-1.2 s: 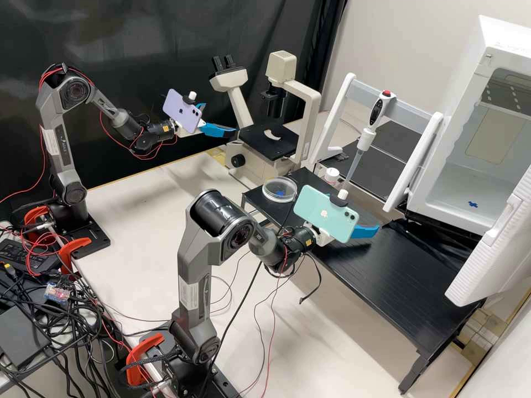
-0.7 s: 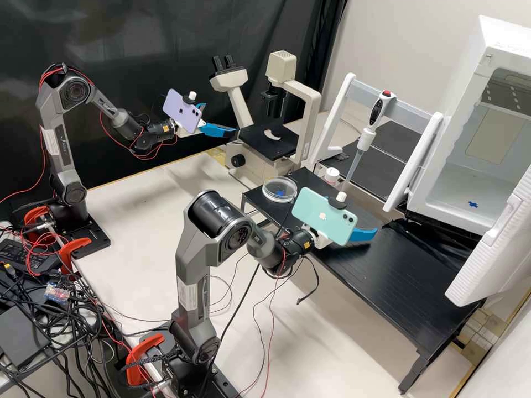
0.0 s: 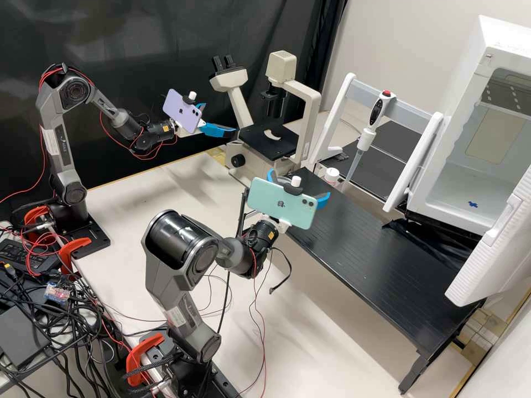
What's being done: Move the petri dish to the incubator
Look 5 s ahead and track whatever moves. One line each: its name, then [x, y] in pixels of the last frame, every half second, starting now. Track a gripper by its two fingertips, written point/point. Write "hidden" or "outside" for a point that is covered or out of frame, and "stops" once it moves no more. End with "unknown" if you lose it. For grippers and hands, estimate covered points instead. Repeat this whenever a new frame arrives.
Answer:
clear petri dish: hidden [280, 190] [280, 190] [280, 190] hidden hidden hidden [304, 194] [359, 200] [416, 215] [443, 221]
robot's right gripper: [331, 196]/[285, 174] [300, 186]/[252, 173] [299, 193]/[254, 181] [303, 195]/[273, 185] [307, 196]/[277, 185] [308, 197]/[278, 185] [309, 197]/[279, 186] [322, 201]/[292, 188] [374, 208]/[343, 189] [434, 230]/[405, 204] [474, 234]/[445, 207]

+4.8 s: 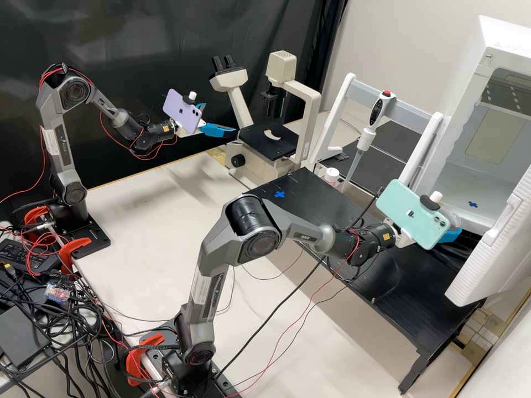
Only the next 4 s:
clear petri dish: [443, 221] hidden hidden hidden [474, 202] stops
robot's right gripper: [458, 232]/[429, 205] [486, 231]/[457, 206] [493, 222]/[464, 199] [492, 229]/[465, 206] [491, 217]/[463, 195] [493, 222]/[451, 190] [491, 226]/[450, 193] [500, 249]/[461, 209] [478, 255]/[435, 214]

